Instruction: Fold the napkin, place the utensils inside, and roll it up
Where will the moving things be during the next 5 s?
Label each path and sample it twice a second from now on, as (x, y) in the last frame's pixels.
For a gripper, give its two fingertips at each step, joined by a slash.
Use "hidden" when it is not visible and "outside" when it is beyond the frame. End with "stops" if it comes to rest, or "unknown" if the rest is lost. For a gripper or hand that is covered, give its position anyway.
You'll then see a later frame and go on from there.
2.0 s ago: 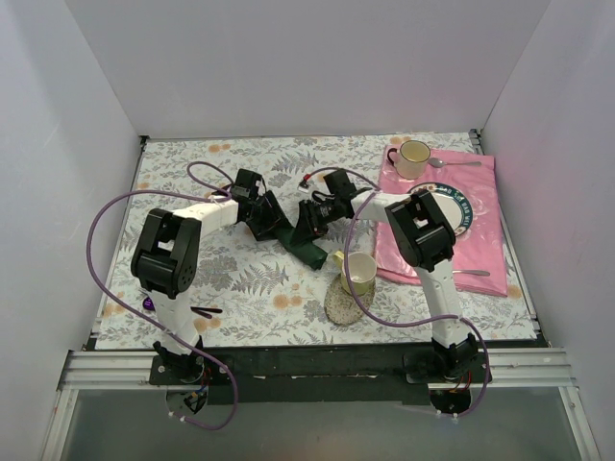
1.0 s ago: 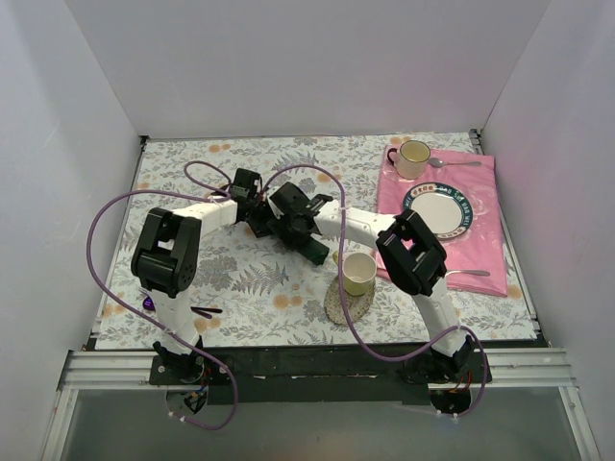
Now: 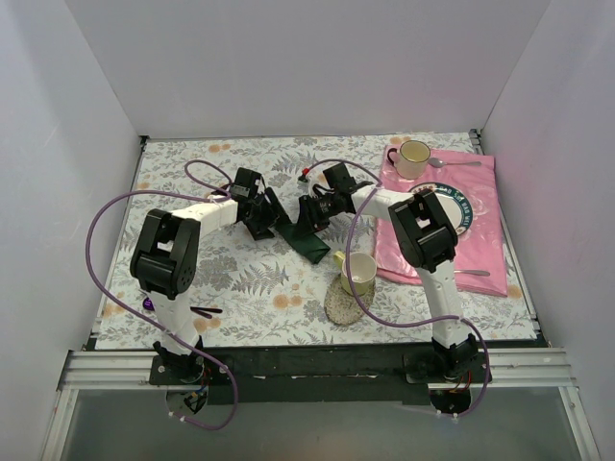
robot's right gripper: (292, 238)/(296, 237) (289, 239)/(296, 237) (281, 248)/(301, 232) (290, 244)/(307, 228) (292, 241)/(300, 234) (294, 237)/(299, 234) (290, 238)/(298, 235) (289, 245)/(308, 228) (296, 241)/(305, 232) (294, 239)/(299, 235) (295, 237)/(299, 236)

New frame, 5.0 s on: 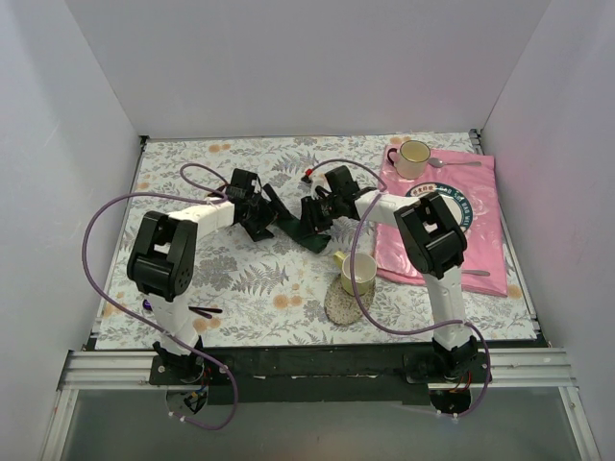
dark green napkin: (301, 230) (305, 232) (305, 232) (305, 232) (304, 232) (302, 229) (301, 227) (303, 230) (305, 229) (316, 221) (330, 211)
robot's left gripper: (273, 235)/(292, 217) (285, 229)/(299, 216) (285, 227)/(295, 219) (286, 227)/(296, 219) (285, 227)/(296, 219) (275, 228)/(294, 211) (276, 228)/(294, 211) (285, 227)/(299, 216) (270, 225)/(290, 210) (294, 209)/(302, 201) (324, 196)/(325, 194)
robot's right gripper: (295, 237)/(299, 236) (297, 238)/(300, 238) (294, 236)/(300, 238) (291, 239)/(311, 225) (295, 240)/(310, 225) (295, 237)/(303, 231) (295, 233)/(301, 232) (295, 234)/(301, 234) (298, 235)/(301, 235) (315, 227)/(318, 228) (330, 215)/(333, 217)

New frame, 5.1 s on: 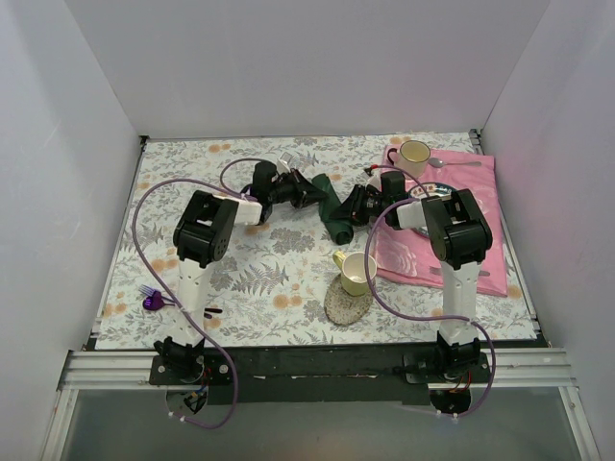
robot's left gripper: (327, 195)/(328, 194) (332, 187)/(333, 186) (332, 184)/(333, 183) (328, 179)/(329, 178) (325, 178)/(326, 177) (336, 187)/(337, 186) (332, 196)/(333, 195) stops
robot's right gripper: (331, 215)/(333, 217) (330, 212)/(333, 214) (330, 210)/(333, 211) (331, 210)/(333, 211) (331, 209)/(333, 211) (331, 208)/(335, 210) (327, 206)/(334, 208) (336, 207)/(351, 206) (337, 207)/(345, 205) (337, 228)/(343, 227) (334, 217)/(340, 216)

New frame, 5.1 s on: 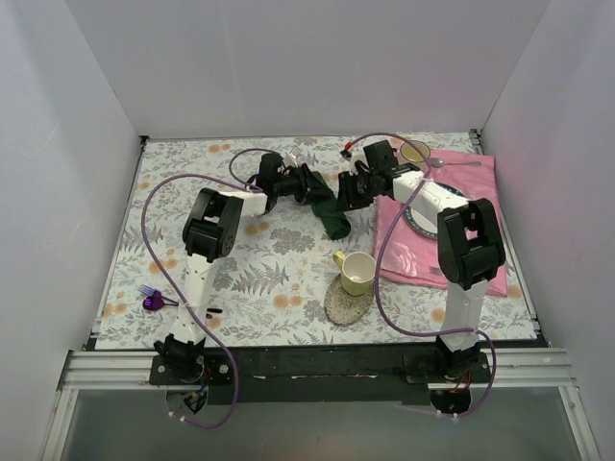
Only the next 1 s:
robot's left gripper: (330, 195)/(332, 192) (324, 186)/(329, 180) (305, 145)/(312, 139)
robot's right gripper: (335, 211)/(341, 210) (340, 200)/(347, 198) (365, 178)/(381, 175)

